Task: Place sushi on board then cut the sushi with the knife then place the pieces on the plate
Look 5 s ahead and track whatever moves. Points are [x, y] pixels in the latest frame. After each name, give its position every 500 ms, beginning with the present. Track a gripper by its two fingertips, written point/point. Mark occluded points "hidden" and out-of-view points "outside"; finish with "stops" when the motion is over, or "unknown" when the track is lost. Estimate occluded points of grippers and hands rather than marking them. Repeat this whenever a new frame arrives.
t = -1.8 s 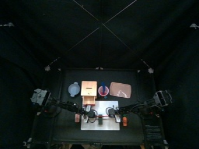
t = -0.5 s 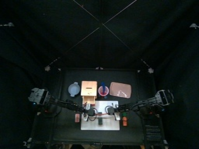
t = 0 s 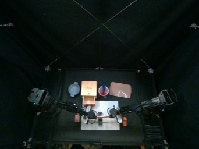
red toy knife: [103, 117] [103, 118] [102, 118] [102, 118] [102, 119] [102, 119] [102, 119] [102, 120] [102, 121] stops
robot's left gripper: [96, 116]/[95, 119] [96, 118]/[95, 121] [96, 118]/[95, 121] [95, 118]/[94, 120] [95, 118]/[94, 121] [95, 118]/[94, 121] [96, 118]/[95, 121] [96, 120]/[94, 122] [95, 122]/[94, 124] stops

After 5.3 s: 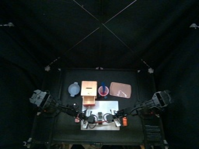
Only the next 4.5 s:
red toy knife: [102, 122] [102, 121] [102, 121] [101, 121] [101, 122] [101, 122] [101, 119] [106, 114] [111, 109] [115, 105]
robot's left gripper: [95, 122]/[94, 124] [95, 121]/[94, 124] [95, 121]/[94, 124] [95, 121]/[94, 124] [95, 121]/[94, 124] [95, 121]/[94, 124] [97, 116]/[95, 121] [98, 112]/[96, 120] [95, 108]/[93, 116] [94, 107]/[92, 115]
robot's right gripper: [110, 121]/[110, 121] [110, 120]/[110, 120] [110, 120]/[110, 120] [110, 121]/[110, 120] [110, 121]/[110, 121] [110, 121]/[110, 120] [109, 118]/[109, 118] [110, 117]/[110, 116] [119, 106]/[119, 106] [124, 111]/[124, 111]

